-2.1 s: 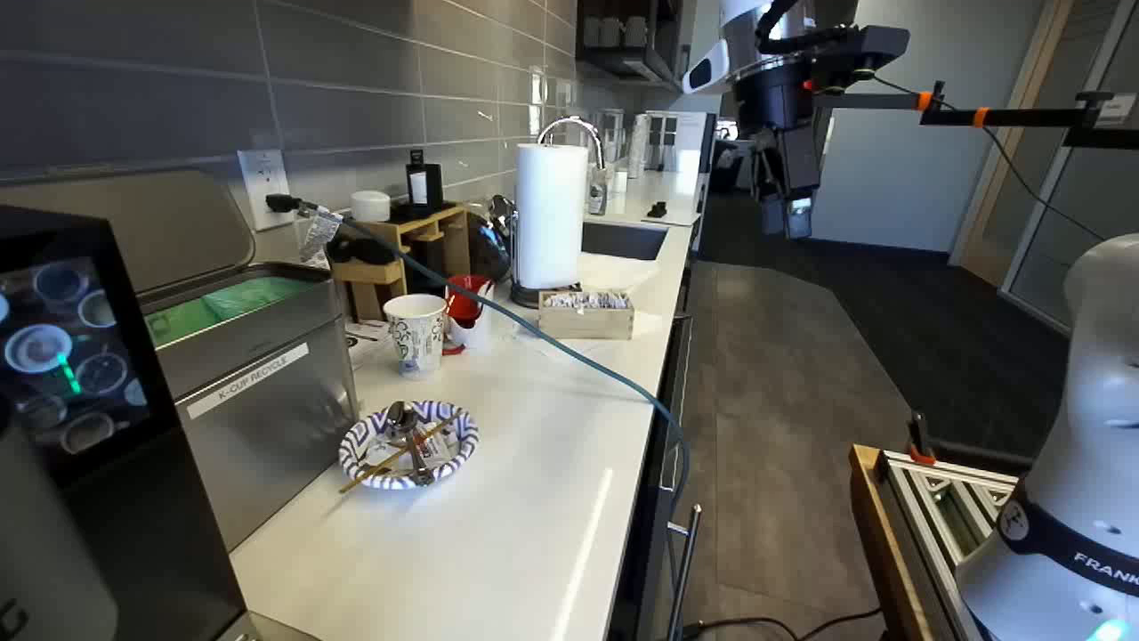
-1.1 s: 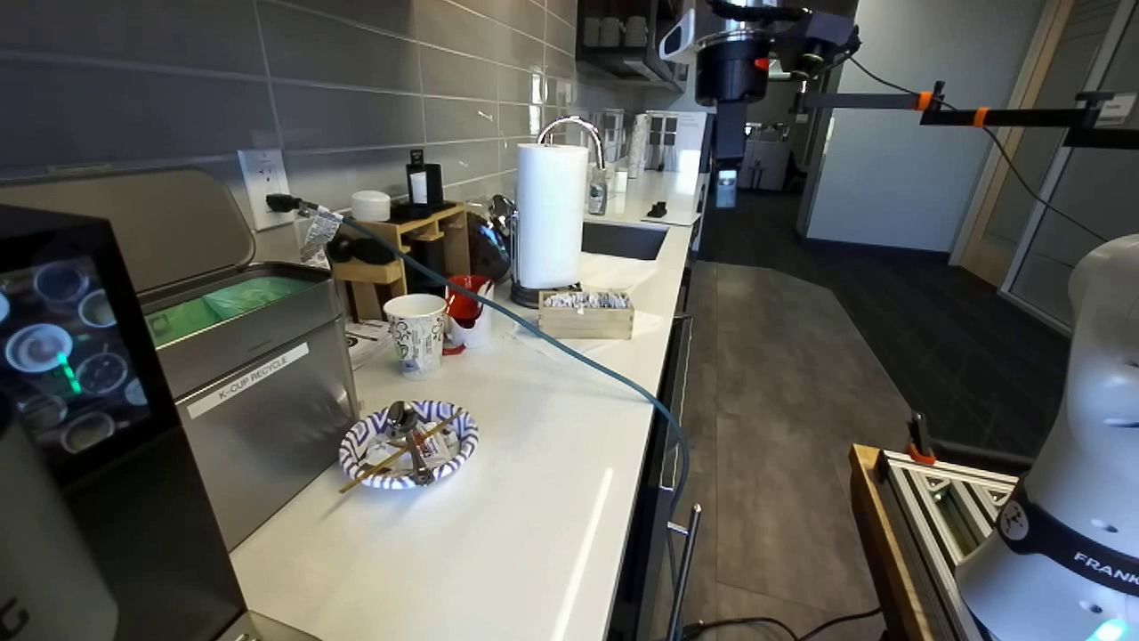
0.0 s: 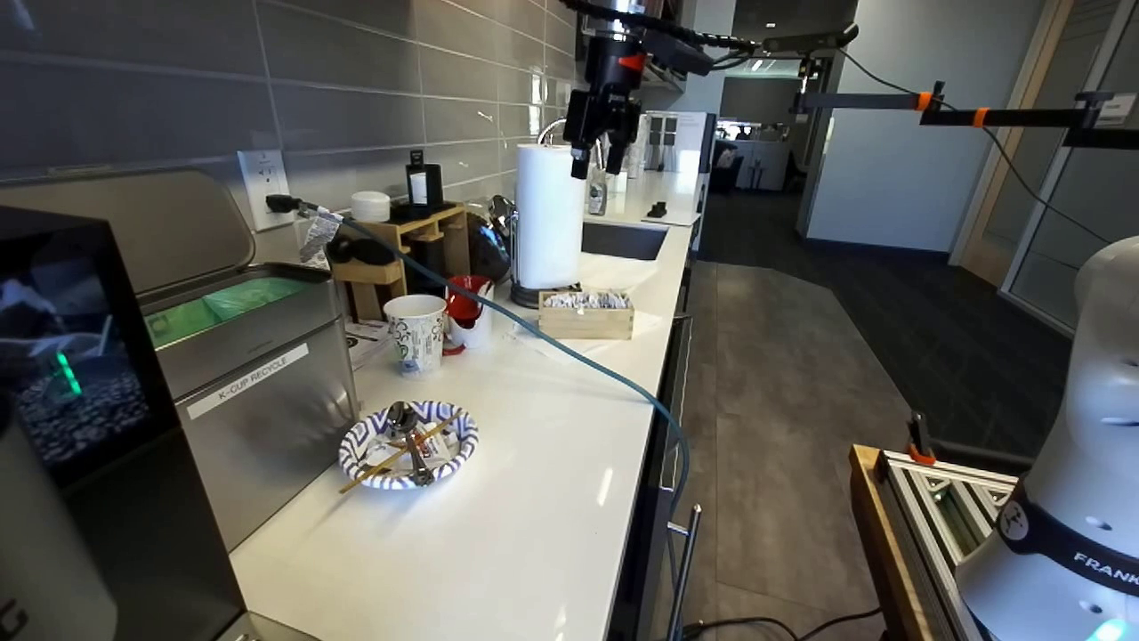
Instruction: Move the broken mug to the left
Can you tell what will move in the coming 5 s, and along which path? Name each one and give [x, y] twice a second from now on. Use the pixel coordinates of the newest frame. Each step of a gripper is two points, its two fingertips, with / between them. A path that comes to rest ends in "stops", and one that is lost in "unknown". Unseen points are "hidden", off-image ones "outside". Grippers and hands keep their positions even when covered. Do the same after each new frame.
gripper: [612, 172]/[581, 178] [538, 194]/[498, 190] [510, 227]/[468, 228] [527, 234]/[488, 246] [511, 230]/[477, 245] [497, 251]/[467, 268] [489, 272]/[469, 282] [476, 279]/[473, 280] [480, 279]/[477, 280] [491, 283]/[488, 283] [503, 278]/[501, 278]

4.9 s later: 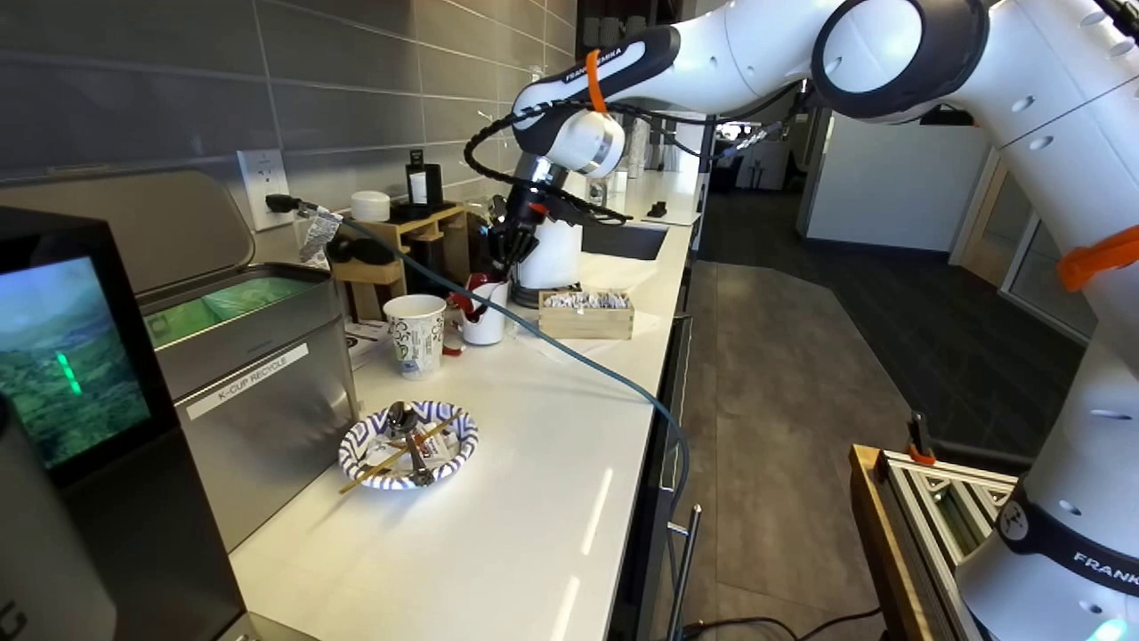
broken red and white mug: [482, 310] [493, 296] [505, 283] [517, 274] [532, 269] [540, 266] [529, 269] [510, 275] [490, 282] [493, 288] [483, 310]
gripper: [500, 281]/[498, 281] [510, 265]/[507, 264] [522, 252]/[520, 252] [540, 245]/[539, 244] [555, 236]/[554, 236] [553, 232]/[552, 232] [544, 232]/[543, 233] [524, 236]/[523, 236] [502, 240]/[501, 241] [504, 245]/[503, 245] [493, 264]/[492, 265]

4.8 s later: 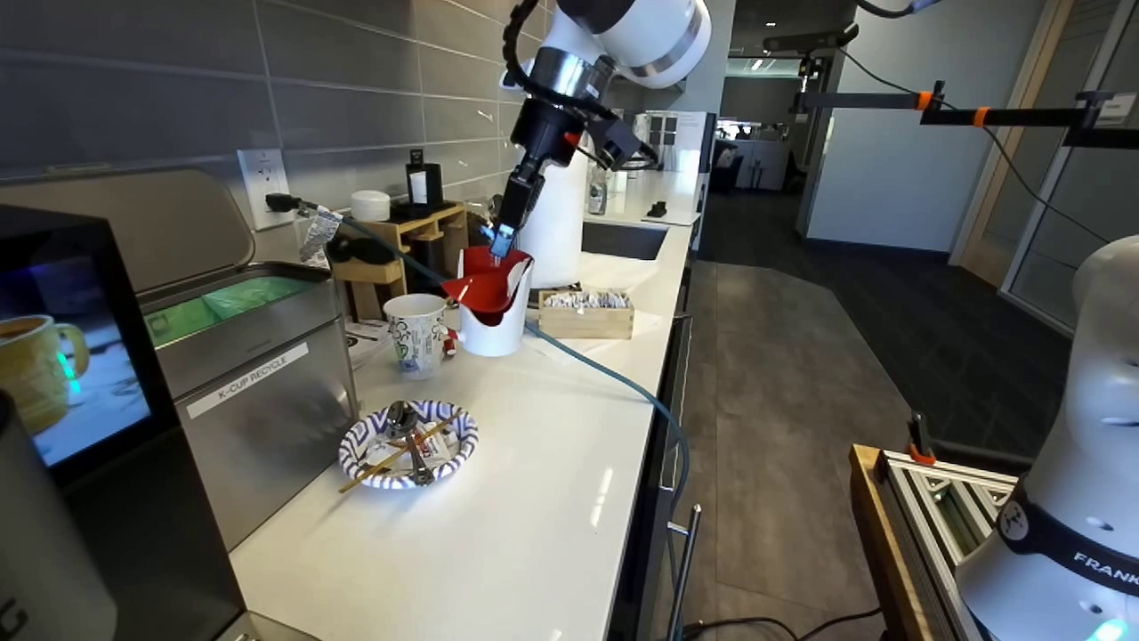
broken red and white mug: [491, 301] [471, 323] [443, 342] [414, 361] [392, 378] [387, 398] [380, 437] [368, 465] [366, 485] [364, 499] [361, 512]
gripper: [500, 257]/[499, 258] [478, 272]/[477, 273] [451, 287]/[451, 288] [423, 297]/[424, 299] [388, 310]/[388, 312] [386, 329]/[386, 331] [377, 366]/[378, 368] [362, 390]/[363, 393] [363, 411]/[364, 414] [362, 426]/[363, 429] [359, 441]/[359, 444]

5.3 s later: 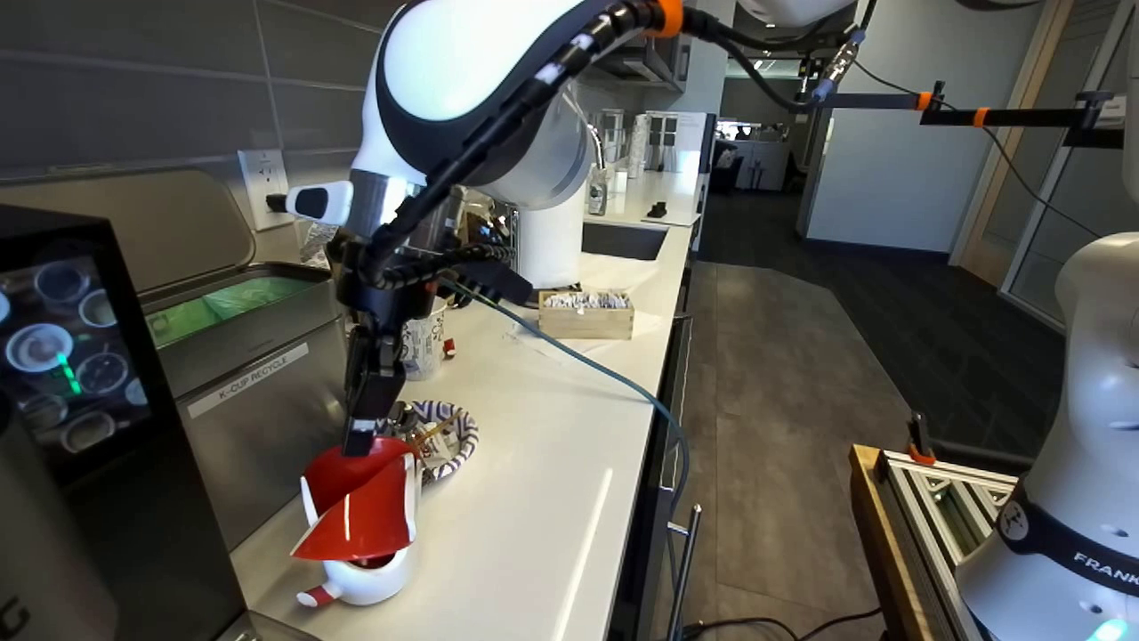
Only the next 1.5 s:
gripper: [356, 448]/[357, 451] [355, 452]/[356, 456] [351, 453]/[353, 458] [342, 429]/[349, 457]

